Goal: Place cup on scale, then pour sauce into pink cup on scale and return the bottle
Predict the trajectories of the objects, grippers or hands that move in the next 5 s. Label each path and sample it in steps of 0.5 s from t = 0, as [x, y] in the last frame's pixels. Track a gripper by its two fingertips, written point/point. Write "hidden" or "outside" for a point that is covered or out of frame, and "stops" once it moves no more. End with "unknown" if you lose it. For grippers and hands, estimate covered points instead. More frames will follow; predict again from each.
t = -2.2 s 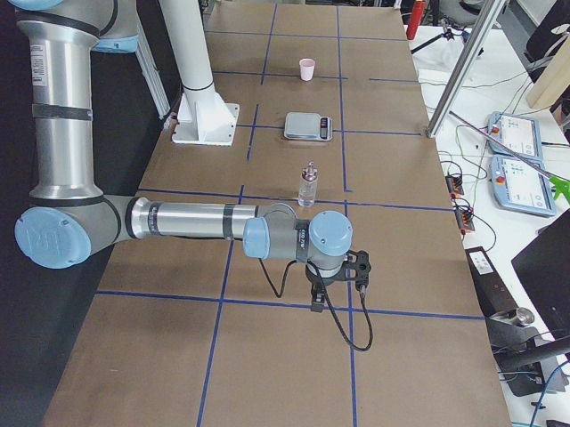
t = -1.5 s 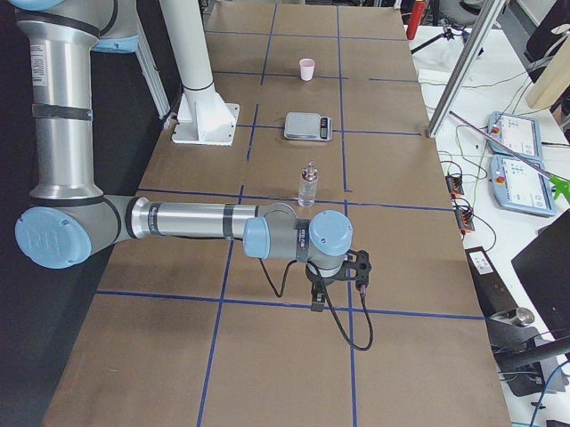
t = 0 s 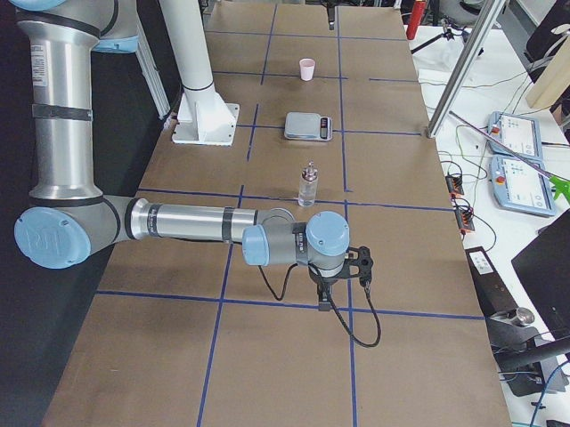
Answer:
pink cup: [306, 69] [306, 69] [306, 69] [306, 69] [305, 68] [303, 64] [305, 63] [309, 74] [307, 99] [306, 107] [305, 114]
robot's left gripper: [331, 21]/[331, 28] [317, 44]/[321, 51] [307, 52]/[311, 60] [302, 55]/[306, 63] [302, 57]/[305, 64] [303, 61]/[303, 62] [301, 53]/[301, 53] [308, 68]/[309, 68] [301, 94]/[302, 94] [300, 104]/[300, 105] [300, 106]/[300, 106]
robot's right gripper: [323, 270]/[323, 302] [324, 268]/[325, 300] [324, 267]/[326, 299] [324, 267]/[325, 298] [325, 266]/[326, 297] [325, 266]/[326, 297] [326, 261]/[327, 292] [328, 254]/[330, 286] stops

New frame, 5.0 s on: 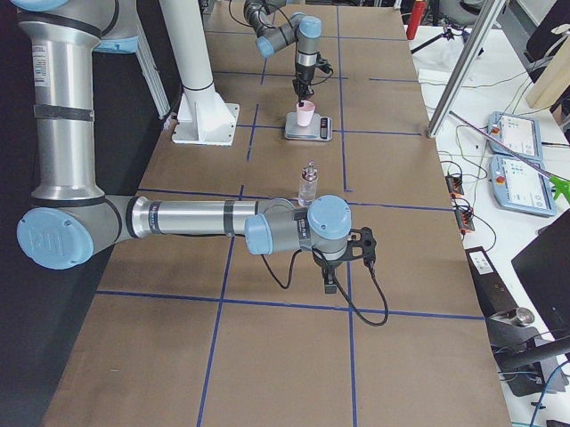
robot's left gripper: [300, 106]/[300, 106] [299, 105]/[301, 107] [294, 89]/[303, 98] [298, 65]/[305, 73] [310, 47]/[316, 54] [314, 37]/[318, 45] [318, 26]/[317, 35] [324, 10]/[319, 21] [327, 6]/[321, 17] stops
robot's right gripper: [327, 253]/[329, 285] [329, 251]/[332, 283] [335, 241]/[340, 272] [305, 205]/[304, 235] [285, 155]/[280, 178] [278, 147]/[272, 167] [286, 163]/[281, 182] [296, 175]/[294, 193] [302, 178]/[300, 195] stops

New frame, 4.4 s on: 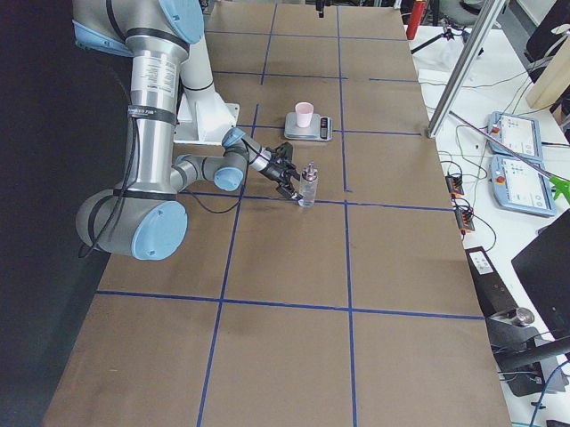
clear glass sauce bottle with metal spout: [307, 186] [307, 186] [308, 186] [309, 187] [311, 188] [314, 174] [317, 157] [320, 142] [321, 132] [322, 122] [322, 120]
robot's left gripper: [327, 6]/[321, 17] [328, 6]/[321, 17] [328, 6]/[322, 17] [328, 6]/[322, 17] [328, 6]/[322, 16] [328, 6]/[322, 16] [328, 4]/[322, 14] outside/[323, 3] outside stops
robot's right gripper: [303, 182]/[302, 199] [305, 181]/[304, 197] [305, 182]/[305, 198] [308, 185]/[307, 201] [311, 186]/[310, 199] [318, 172]/[320, 183] [319, 149]/[322, 159] [325, 142]/[329, 149] [329, 132]/[335, 132] [325, 123]/[330, 117] [322, 130]/[327, 121]

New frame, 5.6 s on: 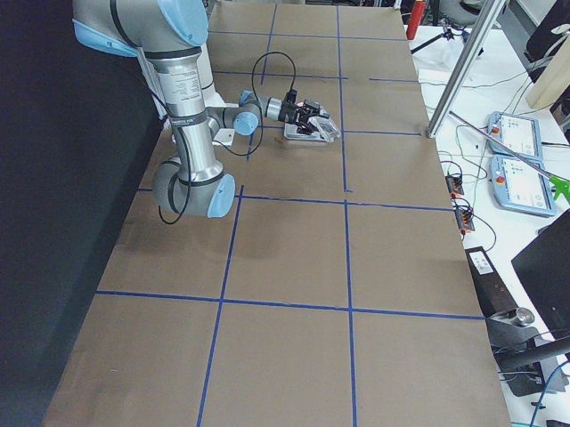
clear glass sauce bottle with metal spout: [322, 125] [324, 120] [325, 115] [326, 112] [326, 109] [325, 112] [324, 117] [322, 117] [319, 115] [316, 122] [316, 133]
robot's right gripper: [324, 131]/[329, 119] [326, 128]/[330, 113] [328, 122]/[331, 107] [329, 119]/[332, 102] [329, 117]/[332, 101] [329, 119]/[332, 103] [328, 123]/[331, 108] [325, 124]/[328, 111] [321, 122]/[324, 117] [317, 126]/[321, 128] [316, 131]/[320, 138]

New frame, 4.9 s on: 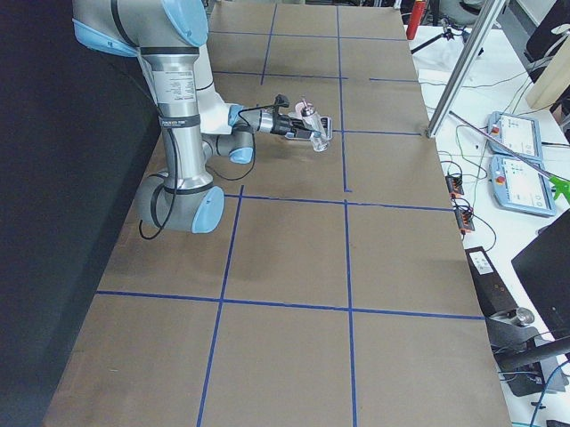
clear glass sauce bottle with metal spout: [314, 127] [318, 147] [317, 163] [316, 176] [315, 180] [315, 185] stops
robot's right gripper: [316, 128]/[320, 134] [319, 145]/[323, 155] [319, 164]/[321, 176] [319, 176]/[319, 190] [317, 185]/[317, 198] [316, 184]/[315, 197] [316, 183]/[315, 196] [316, 184]/[315, 197] [315, 184]/[315, 197] [315, 183]/[314, 197] [312, 180]/[311, 198]

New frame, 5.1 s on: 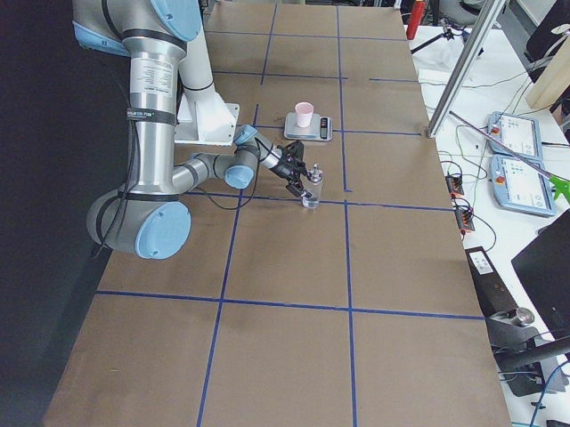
robot's right gripper: [311, 179]/[310, 196] [297, 177]/[295, 192] [278, 158]/[275, 173] [286, 144]/[287, 161] [304, 162]/[310, 184] [308, 210]/[319, 236] [299, 255]/[306, 284] [306, 275]/[313, 304] [311, 272]/[316, 301] [315, 264]/[317, 295] [314, 265]/[316, 296]

